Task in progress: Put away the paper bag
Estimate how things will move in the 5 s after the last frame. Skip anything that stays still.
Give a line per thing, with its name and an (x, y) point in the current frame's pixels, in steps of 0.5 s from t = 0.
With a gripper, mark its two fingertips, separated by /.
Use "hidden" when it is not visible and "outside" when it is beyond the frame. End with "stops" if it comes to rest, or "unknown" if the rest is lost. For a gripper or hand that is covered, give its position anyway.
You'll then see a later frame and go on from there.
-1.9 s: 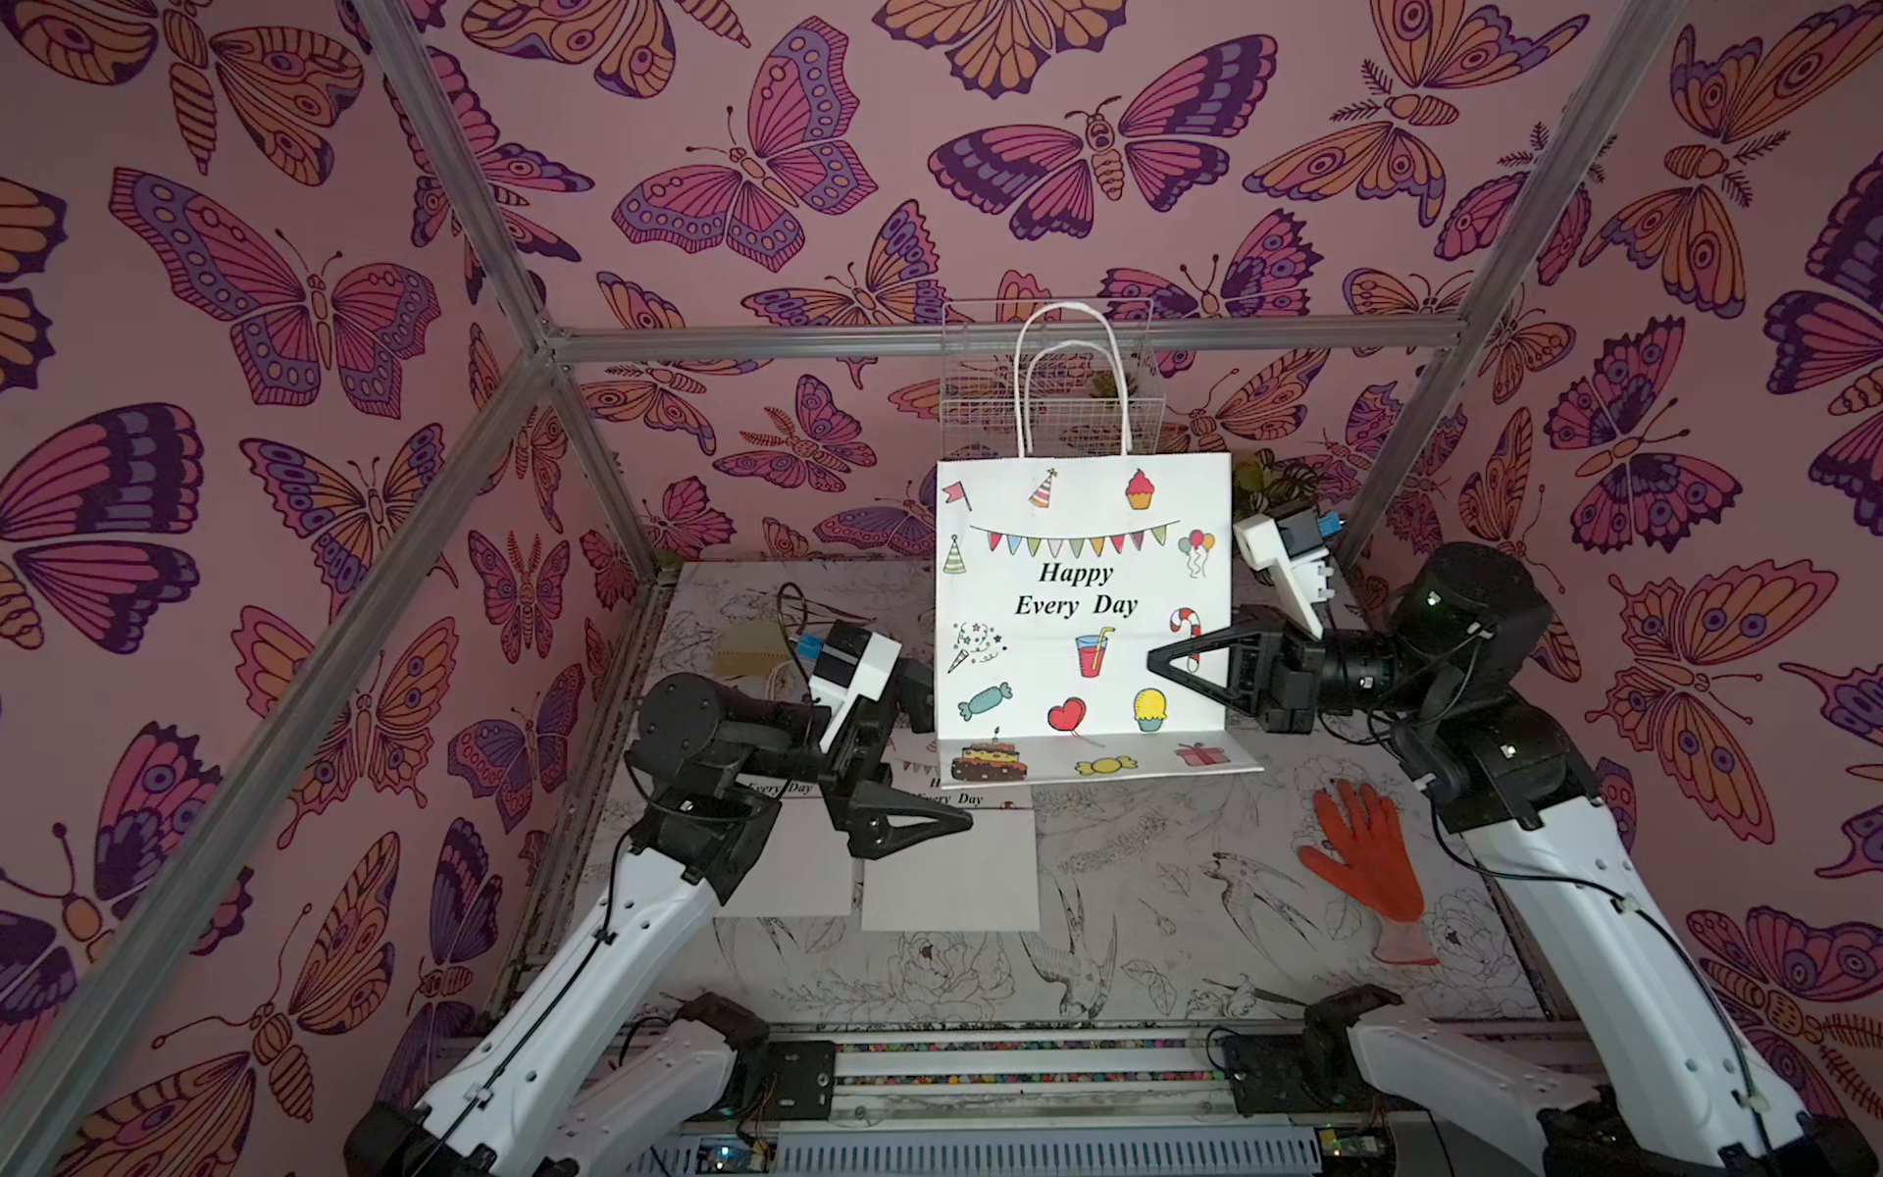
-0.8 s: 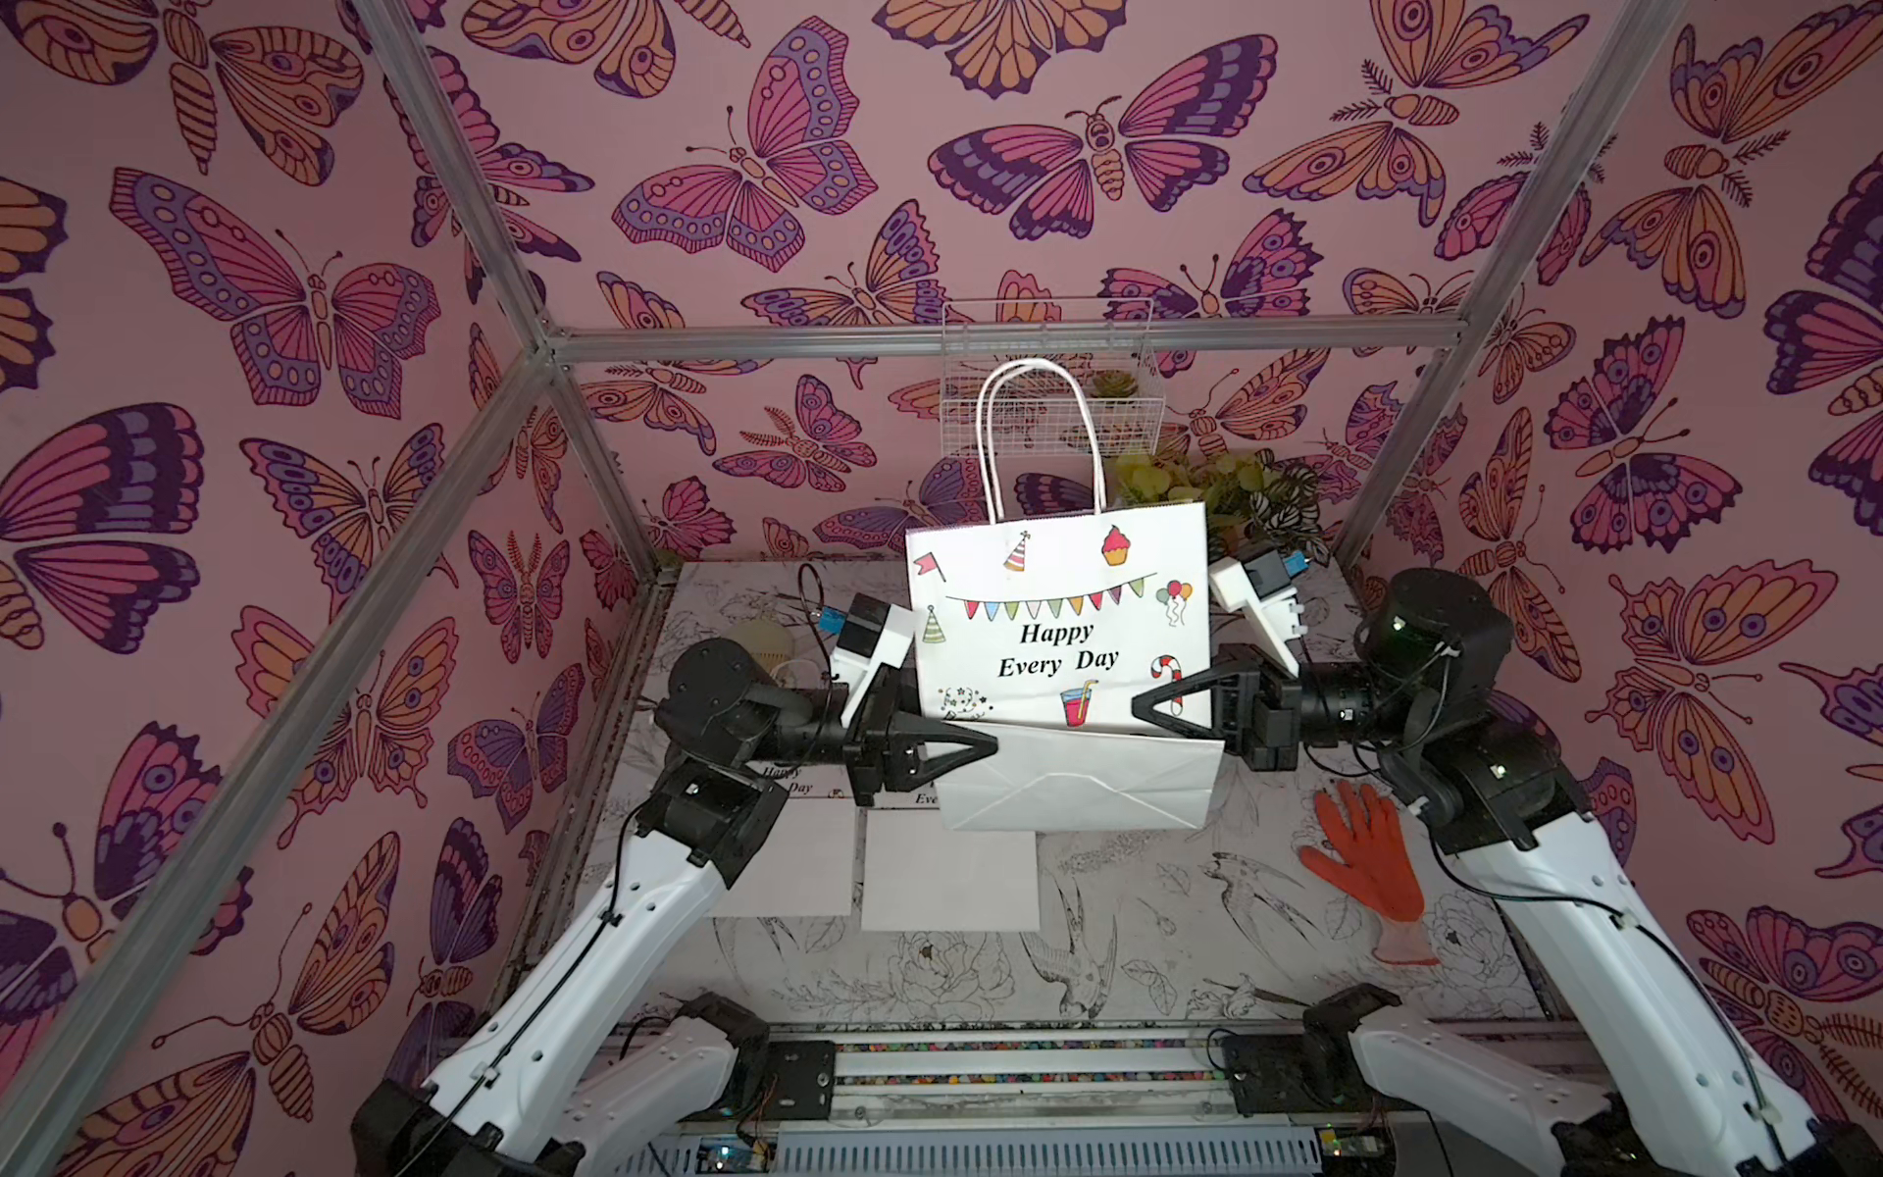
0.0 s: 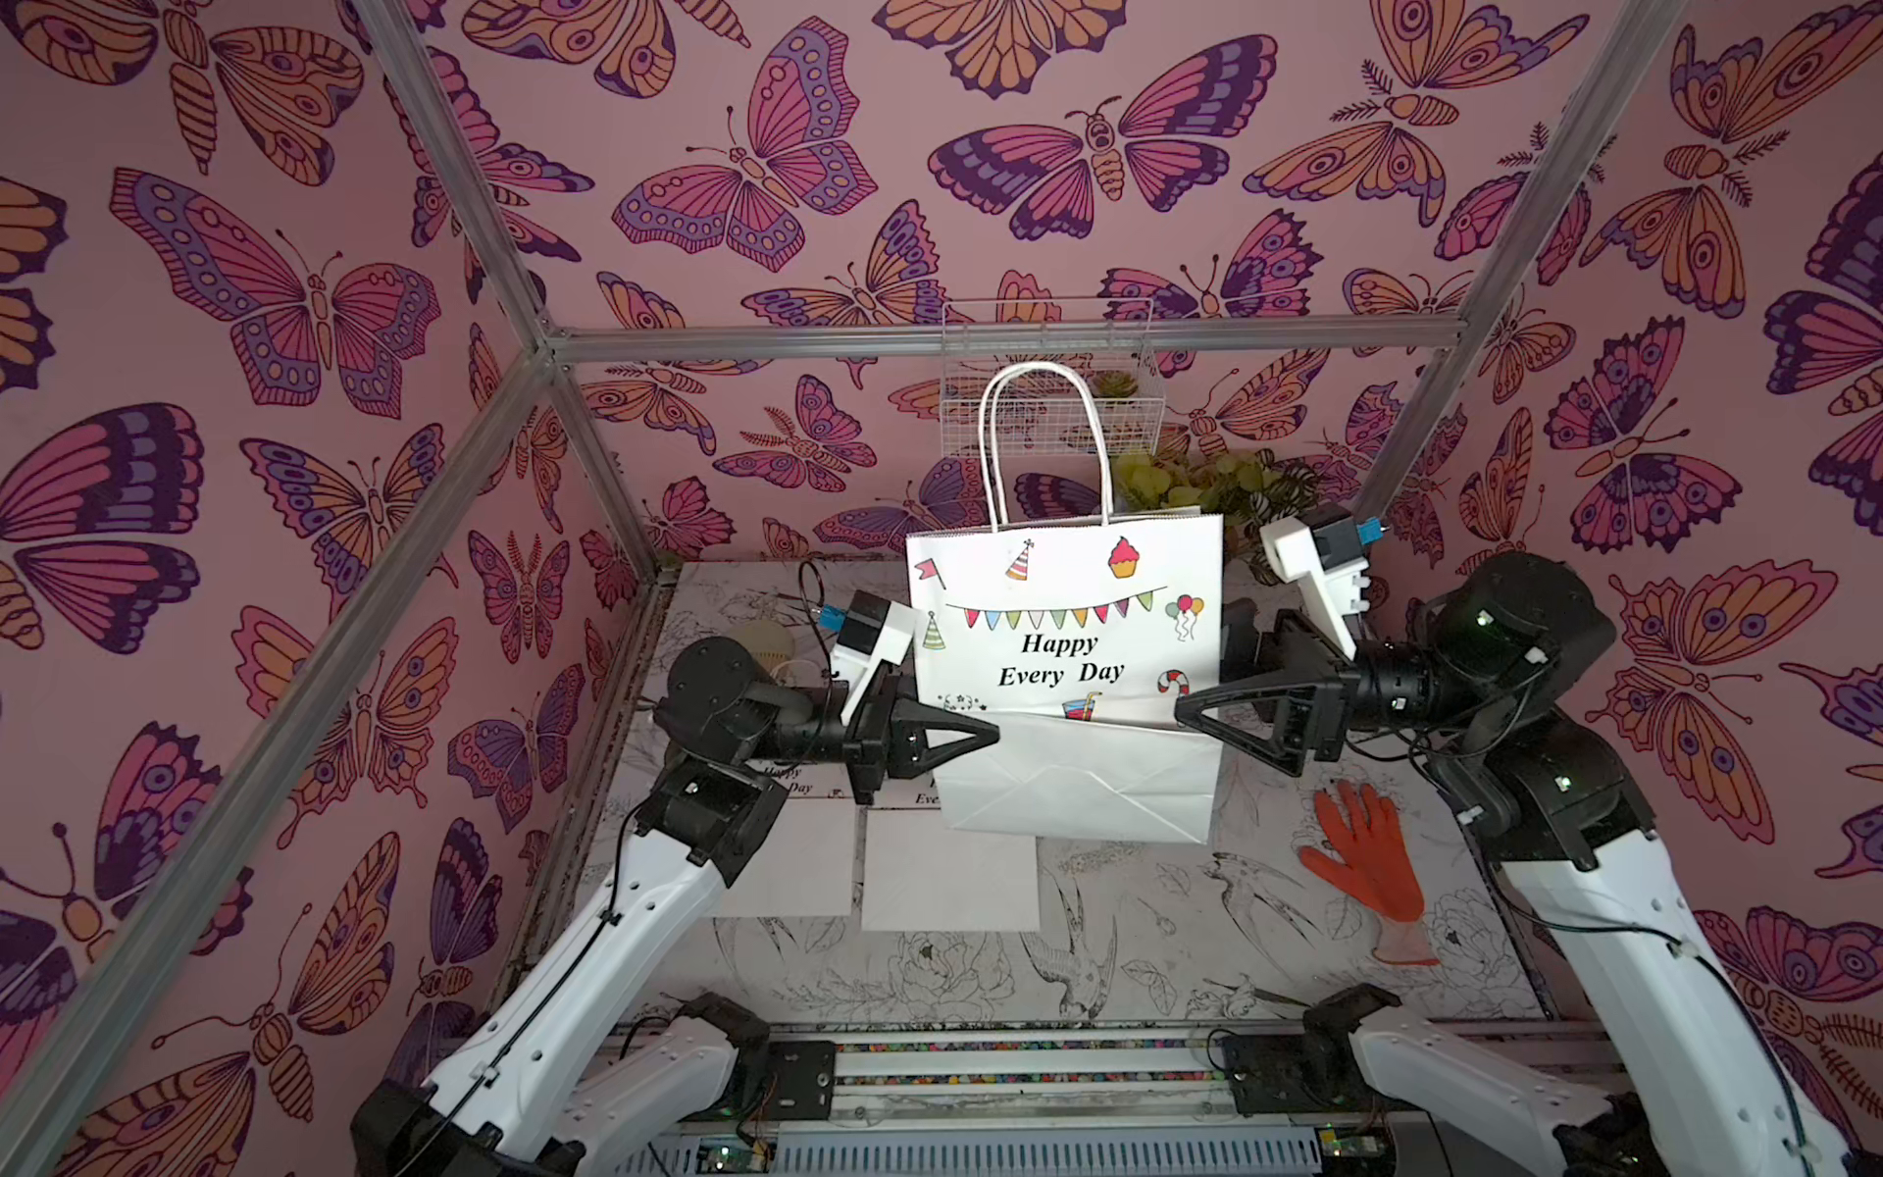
robot's left gripper: (997, 731)/(997, 733) (998, 722)/(998, 724) (998, 720)/(997, 722) (1001, 714)/(995, 751) (1001, 732)/(1000, 734) (1002, 729)/(1001, 733) (1010, 707)/(1010, 713) (1008, 700)/(1008, 702) (1011, 698)/(1011, 713) (1014, 696)/(1014, 698) (1013, 682)/(1013, 708)
robot's right gripper: (1180, 704)/(1151, 650) (1160, 727)/(1141, 687) (1144, 721)/(1140, 711) (1134, 716)/(1134, 716) (1133, 745)/(1123, 722) (1135, 769)/(1135, 769) (1129, 762)/(1128, 761) (1110, 734)/(1110, 734) (1120, 711)/(1120, 710) (1118, 707)/(1116, 696) (1110, 677)/(1110, 677)

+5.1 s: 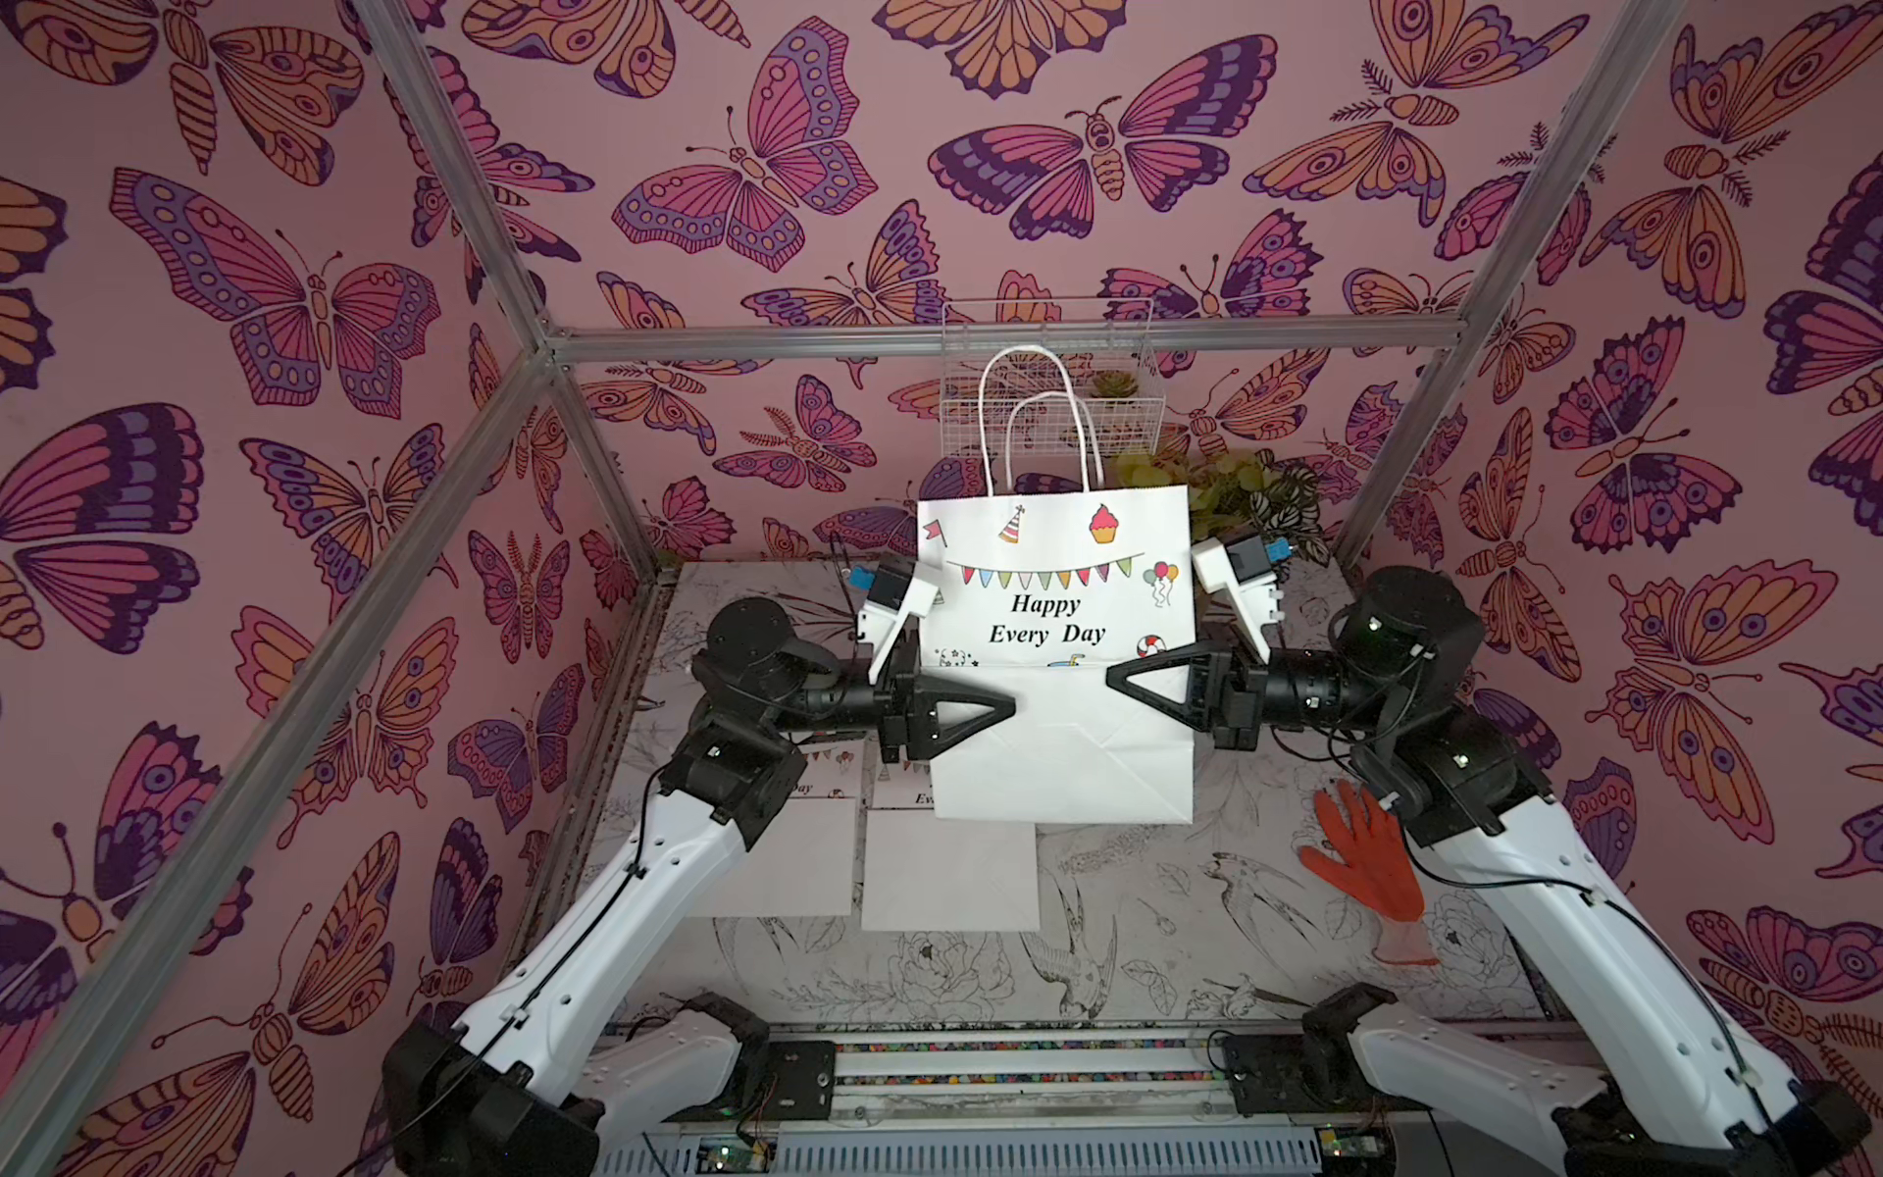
white printed paper gift bag: (1059, 650) (1056, 658) (1055, 666) (1054, 673) (1057, 685) (1059, 697) (1071, 715) (1130, 762) (1140, 778) (1151, 794) (1158, 808)
robot's left gripper: (1013, 675)/(1014, 708) (1001, 657)/(1006, 671) (1007, 668)/(1007, 670) (998, 660)/(1010, 705) (1005, 704)/(1006, 714) (1006, 712)/(1006, 713) (995, 675)/(1012, 726) (895, 633)/(956, 679) (855, 656)/(929, 684) stops
robot's right gripper: (1110, 678)/(1110, 677) (1111, 690)/(1111, 689) (1112, 691)/(1109, 674) (1107, 676)/(1107, 675) (1111, 687)/(1111, 686) (1112, 710)/(1112, 700) (1114, 718)/(1114, 718) (1150, 750)/(1151, 750) (1188, 765)/(1190, 765) (1170, 771)/(1171, 772) (1175, 783)/(1176, 784)

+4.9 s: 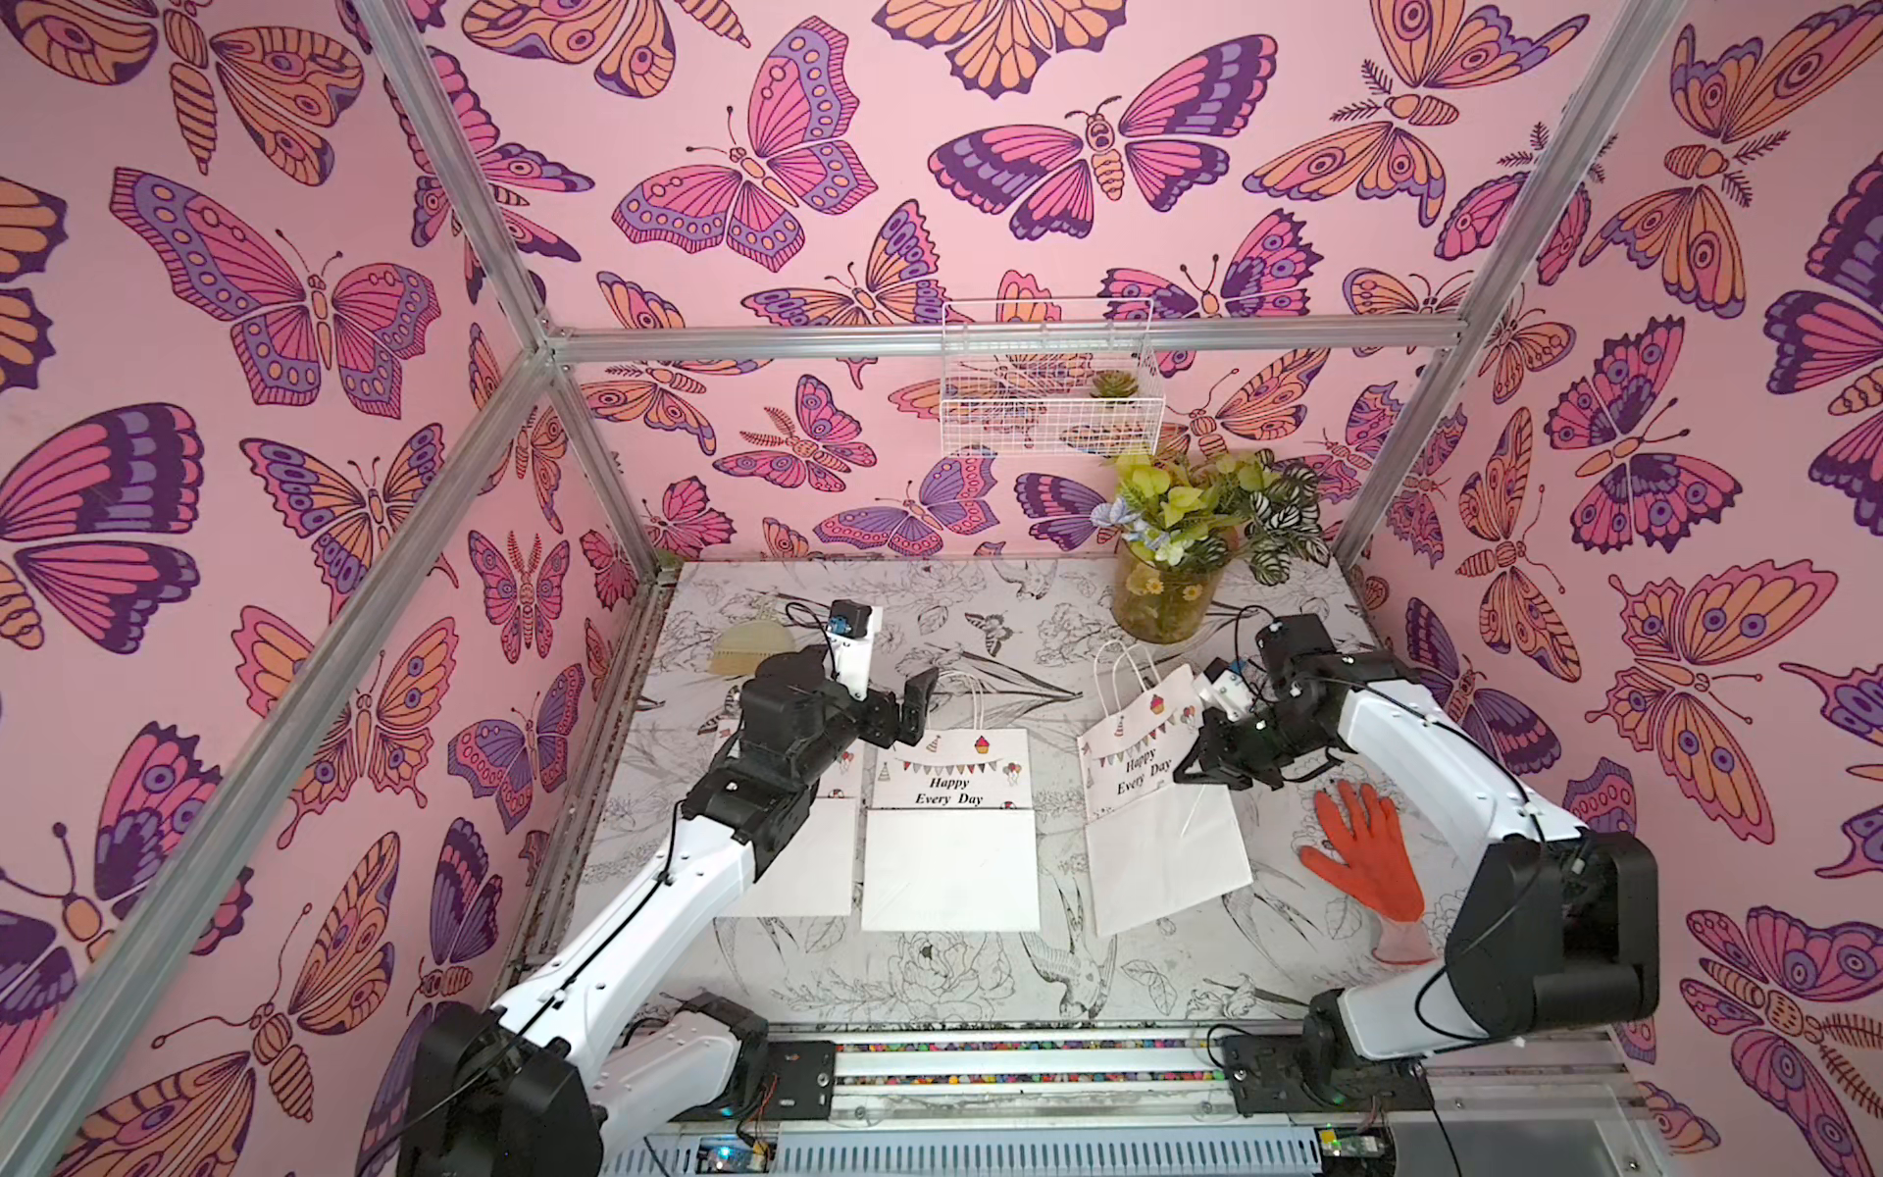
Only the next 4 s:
robot's left gripper: (862, 646)/(935, 671) (860, 645)/(933, 670) (861, 646)/(933, 671) (861, 648)/(934, 672) (861, 648)/(934, 672) (861, 647)/(934, 673) (858, 648)/(932, 674) (807, 669)/(884, 689) (726, 750)/(800, 747)
robot's right gripper: (1176, 780)/(1177, 780) (1178, 804)/(1178, 804) (1174, 806)/(1179, 808) (1178, 804)/(1203, 812) (1183, 799)/(1234, 812) (1173, 788)/(1224, 802) (1159, 780)/(1215, 798) (1218, 687)/(1291, 699) (1237, 734)/(1310, 741)

